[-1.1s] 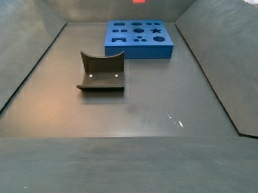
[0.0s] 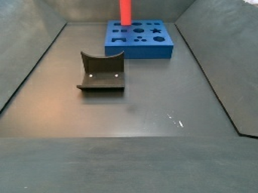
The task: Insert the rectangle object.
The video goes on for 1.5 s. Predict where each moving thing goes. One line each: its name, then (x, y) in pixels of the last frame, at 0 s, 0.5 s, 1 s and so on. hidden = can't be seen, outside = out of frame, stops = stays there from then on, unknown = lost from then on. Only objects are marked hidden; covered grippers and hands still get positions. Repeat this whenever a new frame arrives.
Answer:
red rectangular peg: (126, 12) (124, 12) (121, 12) (118, 12)

